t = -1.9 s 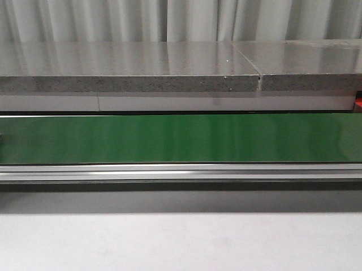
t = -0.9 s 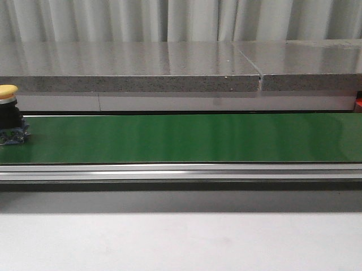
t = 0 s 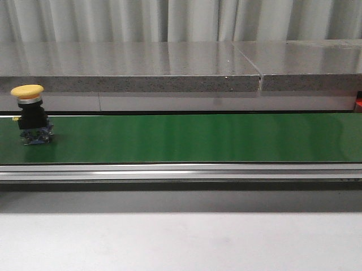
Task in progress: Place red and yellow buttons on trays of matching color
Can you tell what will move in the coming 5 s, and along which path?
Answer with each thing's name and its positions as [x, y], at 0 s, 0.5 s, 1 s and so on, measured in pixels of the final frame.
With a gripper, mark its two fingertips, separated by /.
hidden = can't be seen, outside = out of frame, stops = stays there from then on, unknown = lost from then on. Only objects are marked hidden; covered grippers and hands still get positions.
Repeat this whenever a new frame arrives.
yellow mushroom button: [32, 115] [46, 115] [64, 115] [80, 115] [95, 114] [111, 114] [124, 114] [139, 114] [155, 113] [170, 113] [184, 113]
red mushroom button: hidden hidden hidden hidden hidden hidden hidden [4, 129] [10, 121] [22, 120] [36, 120]
robot's right gripper: outside outside outside outside outside outside outside outside outside outside/[344, 3] [228, 57]/[264, 55]

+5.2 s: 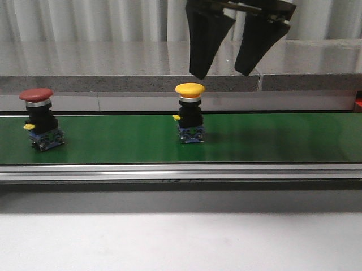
yellow mushroom button: [190, 113] [208, 113] [221, 99] [292, 55] hidden hidden hidden hidden hidden hidden hidden
red mushroom button: [42, 120] [61, 119] [74, 119] [87, 119] [103, 119] [118, 119] [133, 119] [149, 119] [166, 119] [182, 118] [199, 118]
robot's right gripper: [214, 73]/[249, 71] [203, 104]/[229, 101] [215, 91]/[236, 90] [315, 38]/[342, 38] outside outside outside outside outside outside outside

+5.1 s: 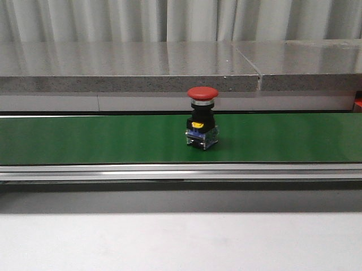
red mushroom button: [203, 118] [219, 118] [233, 118] [250, 117] [268, 117] hidden hidden hidden hidden hidden hidden
robot's right gripper: outside [355, 48]/outside [318, 55]/[356, 62] [268, 84]/[296, 85] [267, 102]/[283, 100] [302, 65]/[325, 65] outside outside outside outside outside

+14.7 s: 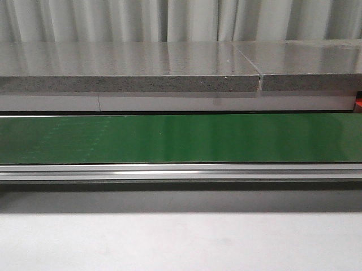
yellow mushroom button: hidden hidden [3, 131] [8, 122] [18, 120] [32, 120] [48, 120] [62, 120] [77, 120] [93, 120] [109, 119]

